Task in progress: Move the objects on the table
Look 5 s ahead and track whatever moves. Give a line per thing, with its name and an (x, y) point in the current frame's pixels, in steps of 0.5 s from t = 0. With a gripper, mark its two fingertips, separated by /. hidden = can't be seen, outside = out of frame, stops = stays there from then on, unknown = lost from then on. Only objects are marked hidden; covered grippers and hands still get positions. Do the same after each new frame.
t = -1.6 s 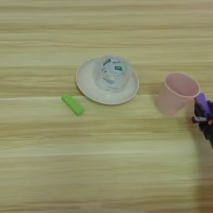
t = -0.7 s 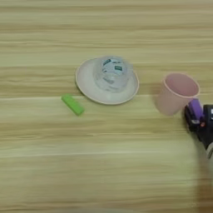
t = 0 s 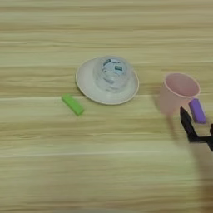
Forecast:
white plate: (107, 81) (107, 81) (107, 81) (108, 81) (110, 81) (113, 81) (117, 87) (121, 94) (124, 99) stops
clear tape roll: (112, 74) (112, 74) (112, 74) (113, 74) (116, 74) (119, 74) (123, 80) (127, 88) (130, 92) stops
black robot gripper: (181, 106)/(211, 103) (152, 125)/(182, 113) (125, 126)/(153, 110) (105, 105)/(130, 93) (98, 103)/(122, 93) (91, 101)/(115, 94) (93, 107)/(116, 100) (97, 115)/(120, 108) (93, 123)/(117, 112) (78, 128)/(102, 111) (64, 134)/(88, 110)

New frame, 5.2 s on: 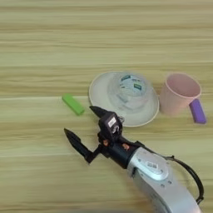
green block: (73, 105) (73, 105) (73, 105) (73, 105) (73, 105) (73, 105) (73, 106) (73, 107) (81, 105) (100, 99) (109, 97)
white plate: (124, 99) (124, 99) (124, 99) (125, 96) stops
clear tape roll: (130, 92) (130, 92) (130, 92) (132, 89) stops
black robot gripper: (64, 128)/(90, 106) (57, 143)/(81, 121) (62, 137)/(86, 118) (63, 126)/(87, 109) (63, 120)/(87, 104) (66, 118)/(84, 106) (69, 117)/(82, 108) (72, 116)/(82, 109) (82, 113)/(90, 108) (100, 106)/(109, 102) (108, 103)/(117, 99)

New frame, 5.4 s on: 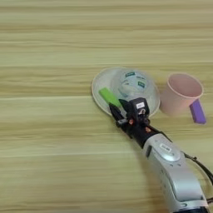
clear tape roll: (133, 88) (133, 88) (133, 88) (133, 88) (133, 88) (133, 88) (133, 88) (133, 88) (133, 88) (135, 88) (138, 89)
black robot gripper: (109, 103)/(118, 99) (103, 103)/(120, 96) (85, 98)/(112, 83) (99, 38)/(133, 25) (109, 60)/(141, 44) (120, 81)/(148, 62) (124, 93)/(148, 72) (123, 99)/(144, 75) (122, 104)/(139, 79) (121, 103)/(134, 82) (121, 99)/(130, 85)

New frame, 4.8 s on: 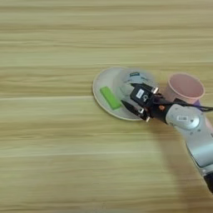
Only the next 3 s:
green block: (111, 98) (111, 94) (109, 91) (109, 91) (109, 91) hidden (109, 91)
clear tape roll: (136, 88) (140, 90) (137, 86) (133, 75) (113, 75) (90, 90) (82, 102)
black robot gripper: (121, 101)/(130, 84) (121, 96)/(129, 86) (117, 94)/(124, 85) (115, 84)/(122, 76) (98, 87)/(104, 77) (76, 104)/(81, 94) (66, 117)/(71, 105)

